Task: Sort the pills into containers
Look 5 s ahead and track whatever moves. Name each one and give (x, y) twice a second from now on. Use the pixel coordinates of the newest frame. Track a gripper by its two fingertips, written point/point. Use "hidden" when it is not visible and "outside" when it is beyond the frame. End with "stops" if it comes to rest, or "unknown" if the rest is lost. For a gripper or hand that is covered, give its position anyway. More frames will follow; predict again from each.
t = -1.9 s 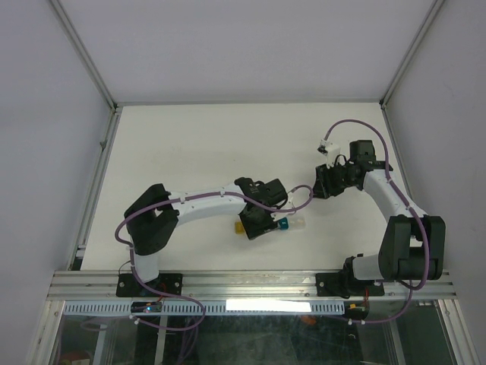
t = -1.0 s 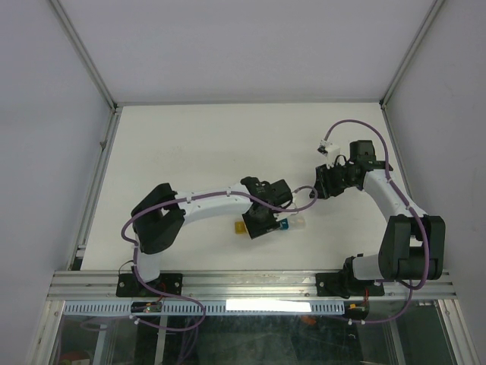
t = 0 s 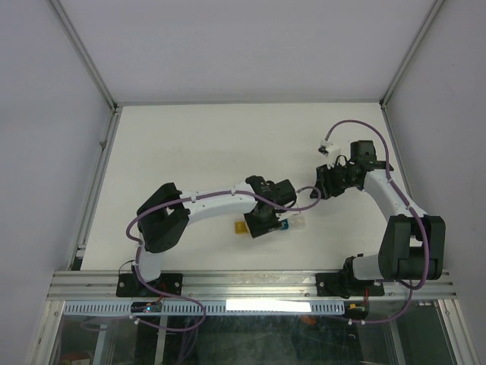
clear pill bottle: hidden hidden hidden (265, 213) (256, 221) (254, 223) (261, 219) (262, 207) stops
robot's left gripper: (249, 224)/(254, 237) (248, 225)/(253, 238) (247, 223)/(252, 235) (259, 212)/(266, 226) (266, 218)/(270, 234) (270, 221)/(269, 238) (276, 219)/(276, 235) (276, 207)/(276, 222) stops
robot's right gripper: (312, 195)/(318, 192) (312, 195)/(319, 192) (312, 196)/(318, 193) (316, 197)/(323, 194) (314, 200)/(330, 193) (306, 201)/(311, 169) (303, 204)/(306, 176) (320, 196)/(323, 173) (326, 202)/(326, 180) (322, 207)/(321, 190) (321, 205)/(321, 197)

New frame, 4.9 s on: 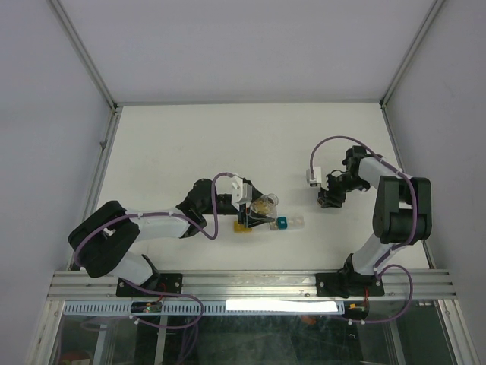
clear pill bottle: (264, 205) (263, 208) (261, 212) (260, 217) (260, 219) (262, 221) (262, 214) (262, 201) (269, 191) (276, 174) (281, 161)
small orange bottle cap: (323, 198) (306, 198) (289, 198) (274, 203) (271, 210) (274, 214) (272, 204) (270, 191) (275, 183) (283, 168) (290, 156)
robot's left gripper: (274, 204)/(275, 218) (274, 205)/(274, 220) (268, 211)/(268, 225) (271, 217)/(271, 232) (272, 220)/(271, 234) (273, 224)/(272, 238) (272, 217)/(274, 231) (267, 196)/(273, 209) (272, 195)/(276, 209) (296, 154)/(295, 170) (289, 167)/(287, 181)
robot's right gripper: (321, 206)/(321, 196) (312, 196)/(312, 187) (281, 205)/(279, 194) (275, 211)/(273, 201) (271, 217)/(268, 206) (274, 223)/(270, 211) (271, 215)/(270, 204) (267, 199)/(273, 186) (286, 196)/(289, 167) (300, 179)/(299, 141) (300, 179)/(302, 144)

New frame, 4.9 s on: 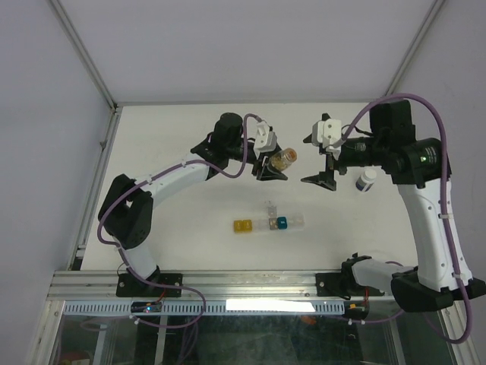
clear pill bottle: (282, 160) (277, 166) (277, 168) (277, 170) (274, 170) (272, 166) (273, 169) (275, 172) (275, 172) (274, 171) (274, 163)
small orange bottle cap: (290, 155) (286, 161) (285, 163) (286, 164) (283, 164) (281, 160) (282, 164) (283, 167) (283, 167) (284, 165) (282, 155)
robot's left gripper: (290, 164)/(288, 178) (285, 171)/(283, 185) (284, 173)/(282, 187) (284, 174)/(281, 188) (282, 175)/(279, 189) (277, 165)/(279, 178) (279, 164)/(281, 178) (282, 176)/(280, 190) (282, 177)/(280, 191) (281, 176)/(280, 190) (277, 160)/(282, 174)
robot's right gripper: (302, 178)/(304, 142) (292, 178)/(292, 148) (285, 180)/(283, 154) (284, 176)/(283, 159) (282, 173)/(282, 162) (278, 163)/(283, 155) (293, 156)/(306, 137) (294, 184)/(288, 154) (285, 183)/(280, 162) (282, 174)/(280, 162) (282, 158)/(287, 152)

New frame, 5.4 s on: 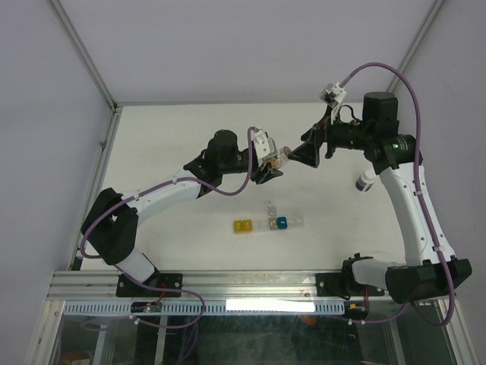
clear pill bottle: (277, 160) (280, 168) (279, 170) (278, 171) (280, 166) (281, 166) (280, 172) (280, 173) (280, 170) (280, 165) (280, 163)
small orange bottle cap: (286, 152) (289, 164) (288, 164) (287, 165) (288, 158) (289, 160) (289, 168) (289, 170) (288, 165) (286, 159) (284, 156)
robot's left gripper: (279, 159)/(283, 173) (286, 175)/(285, 189) (286, 179)/(284, 193) (286, 178)/(283, 192) (284, 162)/(288, 176) (286, 168)/(286, 182) (288, 178)/(285, 191) (288, 179)/(285, 192) (288, 179)/(285, 192) (288, 163)/(293, 177) (290, 167)/(290, 182)
robot's right gripper: (289, 155)/(301, 138) (299, 181)/(297, 151) (289, 181)/(286, 161) (288, 179)/(286, 166) (287, 159)/(293, 152) (299, 171)/(305, 140) (295, 186)/(292, 157) (289, 182)/(286, 163) (287, 176)/(286, 164) (285, 161)/(290, 153) (298, 181)/(301, 148)

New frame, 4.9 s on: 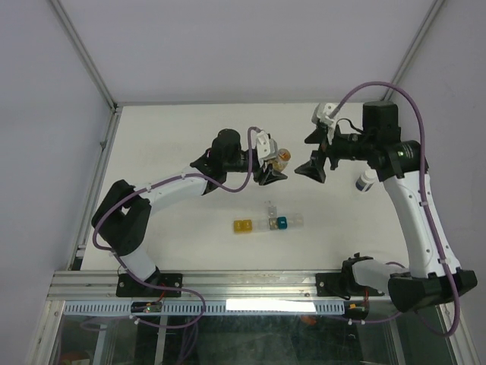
clear pill bottle: (279, 161) (280, 168) (282, 173) (281, 173) (281, 174) (282, 172) stops
small orange bottle cap: (284, 154) (286, 161) (287, 166) (287, 166) (287, 166) (289, 164) stops
robot's left gripper: (286, 163)/(288, 177) (292, 177)/(289, 191) (291, 179)/(288, 192) (291, 180)/(288, 193) (289, 177)/(288, 191) (286, 167)/(289, 180) (293, 170)/(292, 185) (293, 176)/(291, 189) stops
robot's right gripper: (295, 169)/(304, 142) (291, 183)/(289, 153) (285, 180)/(283, 157) (283, 178)/(282, 161) (283, 174)/(283, 162) (287, 167)/(291, 156) (291, 179)/(294, 154) (284, 181)/(283, 156) (285, 178)/(285, 156) (285, 175)/(286, 156) (286, 171)/(286, 160)

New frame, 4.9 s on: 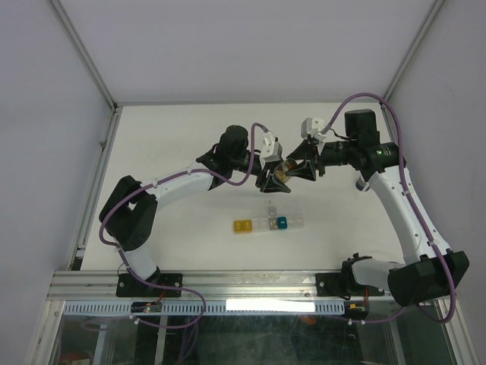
clear pill bottle: (284, 171) (285, 168) (286, 165) (310, 160) (333, 155) (351, 152) (357, 154) (359, 156) (359, 156) (359, 156) hidden
small orange bottle cap: (291, 163) (293, 159) (295, 154) hidden hidden hidden hidden (363, 148) (364, 147) hidden hidden
robot's left gripper: (293, 177)/(291, 190) (292, 169)/(293, 183) (290, 162)/(292, 188) (274, 148)/(282, 175) (257, 141)/(268, 165) (255, 138)/(264, 163) (255, 138)/(263, 164) (255, 140)/(263, 165) (256, 141)/(263, 167) (256, 147)/(263, 170) (250, 176)/(258, 202)
robot's right gripper: (286, 172)/(286, 160) (286, 164)/(289, 154) (292, 160)/(295, 151) (308, 156)/(313, 149) (340, 141)/(349, 137) (352, 143)/(361, 142) (357, 144)/(366, 144) (354, 144)/(374, 143) (350, 135)/(369, 132) (331, 144)/(347, 136) (292, 171)/(302, 161)

